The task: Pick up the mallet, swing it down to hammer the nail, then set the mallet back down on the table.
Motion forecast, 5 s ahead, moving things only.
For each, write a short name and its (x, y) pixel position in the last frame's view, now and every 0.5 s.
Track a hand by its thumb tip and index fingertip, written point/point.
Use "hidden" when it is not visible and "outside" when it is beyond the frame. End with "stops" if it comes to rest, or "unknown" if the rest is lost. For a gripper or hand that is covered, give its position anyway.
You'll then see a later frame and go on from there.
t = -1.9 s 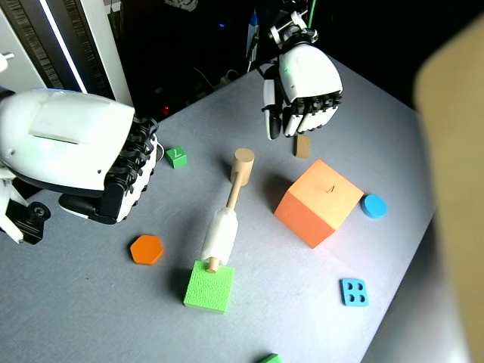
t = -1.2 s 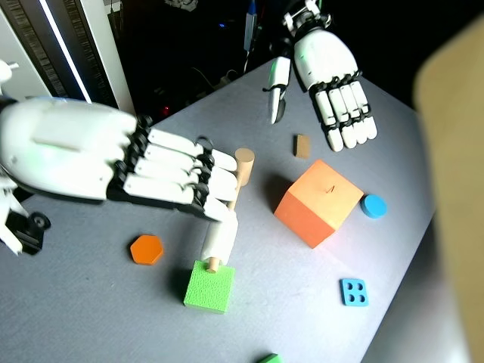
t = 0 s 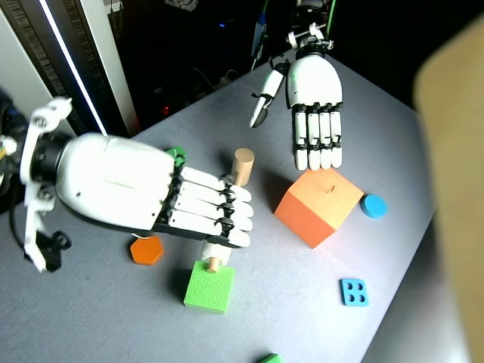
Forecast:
wooden mallet with white grip: (228, 212) (228, 212) (228, 212) (228, 212) (228, 212) (229, 211) (229, 209) (229, 209) (230, 208) (229, 204) (217, 200)
left robot hand: (193, 197)/(250, 197) (208, 203)/(265, 206) (221, 212)/(270, 223) (233, 219)/(275, 234) (238, 216)/(277, 231) (236, 218)/(274, 234) (237, 217)/(275, 233) (237, 216)/(275, 235) (236, 216)/(259, 231) (231, 211)/(244, 220) (218, 205)/(230, 212)
right robot hand: (253, 126)/(302, 169) (258, 129)/(309, 170) (259, 131)/(309, 172) (260, 134)/(310, 173) stops

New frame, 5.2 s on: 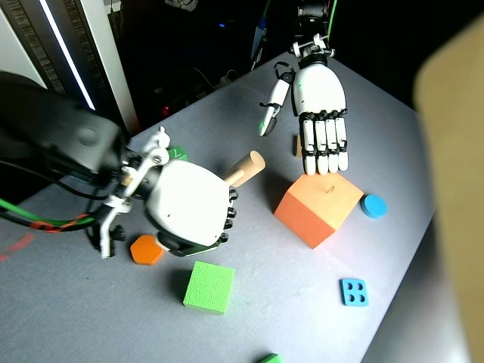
wooden mallet with white grip: (209, 199) (192, 223) (234, 212) (294, 188) (307, 198) (291, 217) (283, 219) (270, 217) (251, 206) (231, 195) (229, 190)
left robot hand: (212, 203)/(223, 209) (189, 231)/(203, 245) (234, 223)/(261, 244) (294, 202)/(319, 214) (306, 208)/(327, 220) (289, 224)/(307, 236) (281, 227)/(299, 240) (268, 224)/(286, 237) (249, 212)/(264, 224) (229, 200)/(243, 210) (229, 194)/(243, 202)
right robot hand: (262, 135)/(310, 174) (262, 135)/(311, 174) (263, 135)/(311, 174) (262, 135)/(310, 174) (263, 135)/(311, 174) (263, 135)/(310, 174) (263, 135)/(310, 174) (263, 135)/(310, 174) (264, 135)/(311, 175) (265, 135)/(311, 175) (272, 129)/(322, 170)

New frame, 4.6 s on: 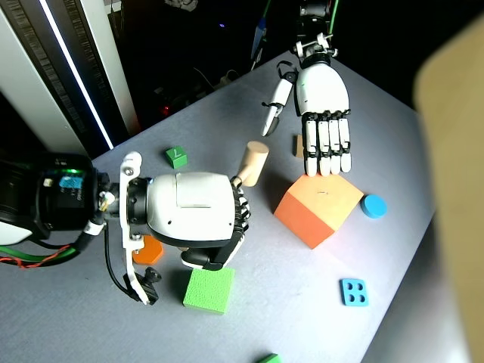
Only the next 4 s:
wooden mallet with white grip: (228, 193) (230, 190) (231, 190) (231, 192) (229, 200) (233, 216) (234, 220) stops
left robot hand: (225, 198)/(238, 207) (230, 193)/(244, 201) (233, 191)/(257, 200) (236, 189)/(273, 204) (237, 189)/(278, 203) (242, 193)/(288, 199) (242, 196)/(290, 201) (203, 202)/(228, 202) (164, 199)/(176, 192)
right robot hand: (265, 135)/(312, 175) (273, 127)/(324, 168) (273, 120)/(324, 163) (267, 113)/(316, 158) (265, 111)/(314, 157) (265, 110)/(314, 157) (265, 110)/(314, 157) (274, 116)/(320, 141) (275, 126)/(297, 128)

